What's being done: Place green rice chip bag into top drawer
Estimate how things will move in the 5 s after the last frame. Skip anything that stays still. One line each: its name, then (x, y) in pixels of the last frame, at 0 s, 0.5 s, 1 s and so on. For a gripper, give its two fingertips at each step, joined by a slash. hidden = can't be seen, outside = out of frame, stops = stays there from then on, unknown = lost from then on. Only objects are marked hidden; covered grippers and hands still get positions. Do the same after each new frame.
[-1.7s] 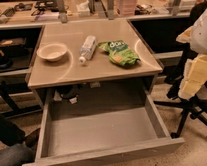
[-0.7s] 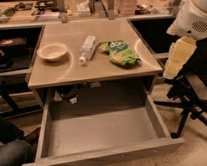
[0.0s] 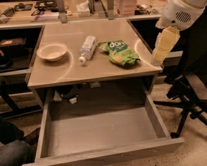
robot gripper: (155, 65)/(154, 62) (140, 61)/(142, 57) (125, 57)/(130, 53) (124, 57)/(129, 53) (116, 58)/(122, 53) (111, 58)/(119, 53) (109, 59)/(118, 53) (109, 61)/(119, 54) (108, 65)/(120, 55) (110, 66)/(122, 56) (112, 63)/(120, 57)

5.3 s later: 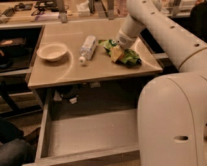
green rice chip bag: (121, 52) (121, 52) (121, 53) (123, 58) (126, 63) (127, 69) (128, 79) (126, 94) (120, 103) (109, 113) (99, 118)
robot gripper: (114, 62)/(119, 58) (115, 61)/(119, 58) (115, 62)/(119, 59) (118, 66)/(122, 63) (120, 71)/(124, 67) (122, 77)/(126, 74) (123, 87)/(126, 83) (121, 101)/(125, 98) (114, 110)/(118, 106) (103, 120)/(107, 116) (94, 125)/(98, 121)

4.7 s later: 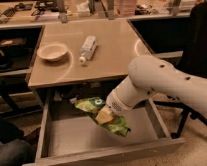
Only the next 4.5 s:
green rice chip bag: (103, 116) (97, 119) (92, 121) (89, 119) (89, 120) (92, 121) (93, 120) (92, 121) (92, 122) (92, 123)
robot gripper: (99, 123)/(103, 119) (92, 126)/(96, 123) (87, 128)/(91, 124) (85, 126)/(88, 123) (85, 126)/(89, 123) (88, 126)/(92, 123) (89, 125)/(93, 122) (88, 126)/(93, 122) (82, 130)/(94, 120) (77, 133)/(95, 119)

